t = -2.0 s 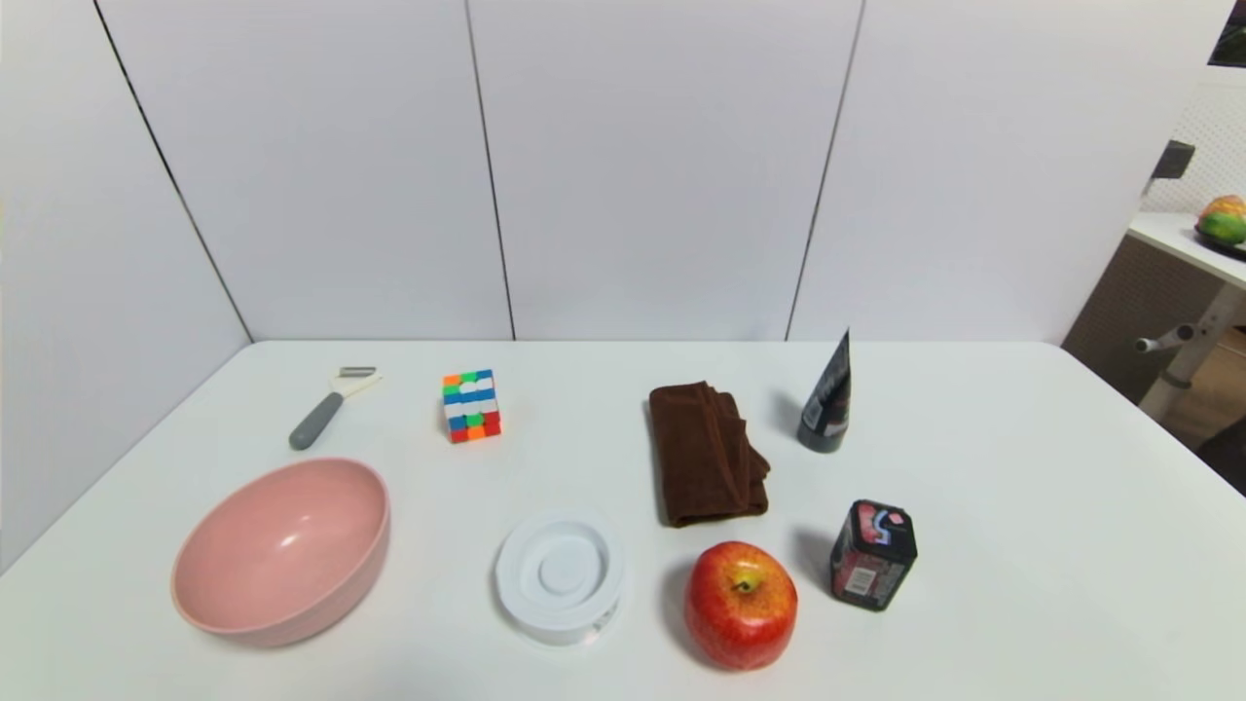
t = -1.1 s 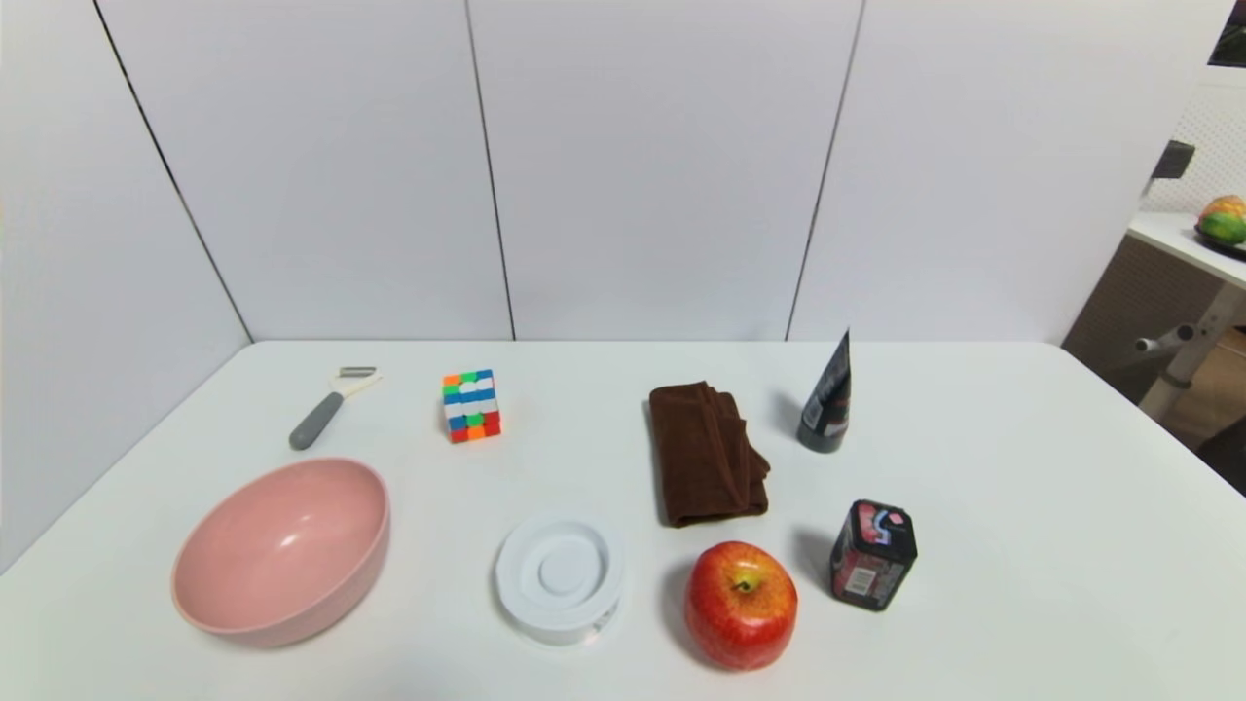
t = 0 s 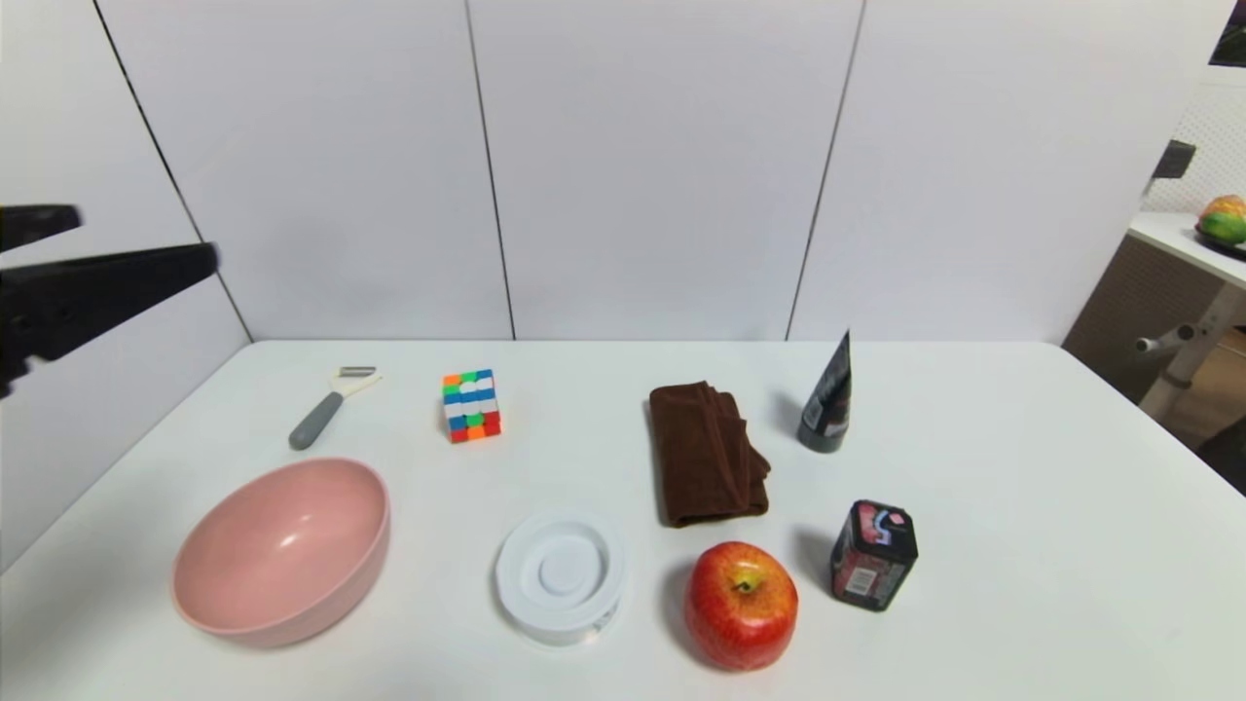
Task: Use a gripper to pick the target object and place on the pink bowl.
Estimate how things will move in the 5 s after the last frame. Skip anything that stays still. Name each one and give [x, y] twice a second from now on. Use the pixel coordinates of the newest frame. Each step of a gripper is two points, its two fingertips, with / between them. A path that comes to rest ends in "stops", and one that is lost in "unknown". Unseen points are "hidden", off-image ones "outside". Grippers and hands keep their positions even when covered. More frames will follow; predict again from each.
brown folded towel: [707, 454] [707, 454] [707, 454] [707, 454] [707, 454] [707, 454] [707, 454] [707, 454] [706, 453] [693, 436] [618, 363]
robot's left gripper: [65, 184]/[198, 219] [495, 187]/[601, 218] [634, 242]/[744, 254] [635, 325]/[734, 336] [645, 374]/[736, 383] [640, 403]/[729, 388] [654, 419]/[744, 404] [655, 434]/[743, 422] [671, 444]/[731, 437] [691, 439]/[702, 438] [640, 342]/[652, 342]

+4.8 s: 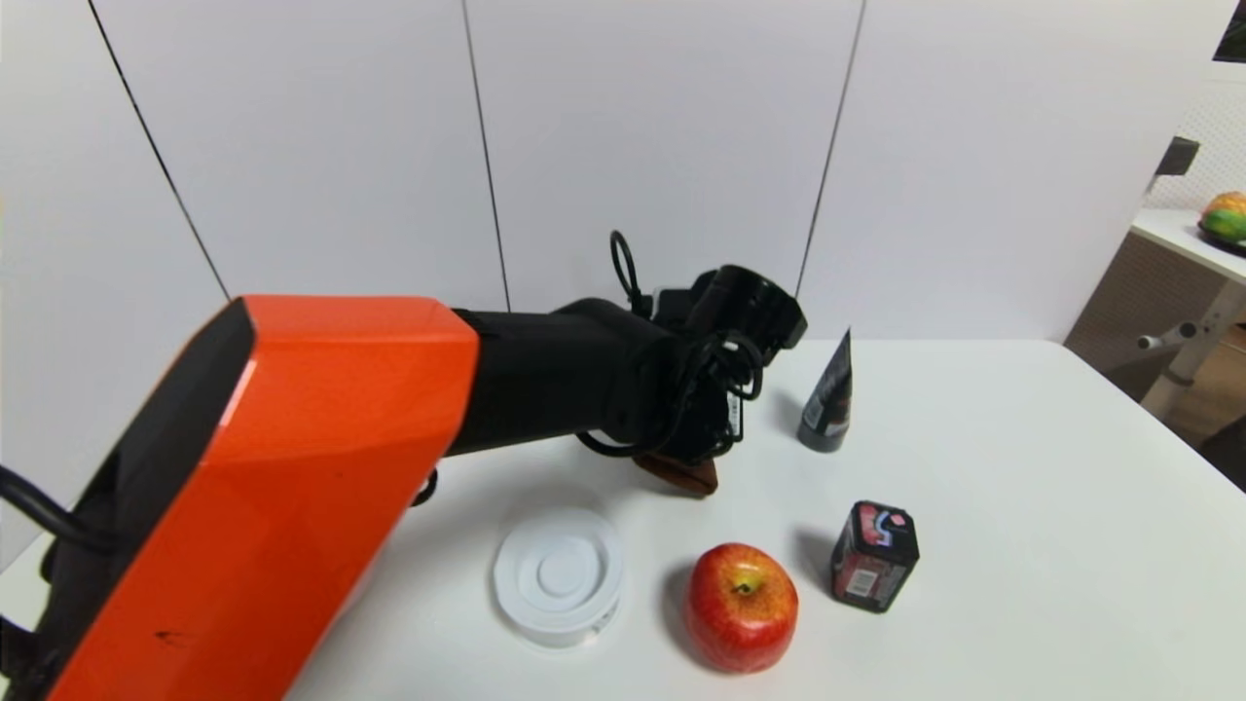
brown folded towel: [677, 415] [529, 299] [366, 382] [217, 460] [252, 466] [287, 472] [311, 486] [315, 497] stops
robot's left gripper: [673, 394]/[684, 394] [514, 258]/[529, 259] [172, 285]/[193, 285] [187, 434]/[206, 433] [265, 423]/[281, 423] [263, 443]/[310, 441] [220, 392]/[315, 391] [154, 369]/[277, 368] outside/[136, 382] outside/[132, 598] [16, 696]/outside

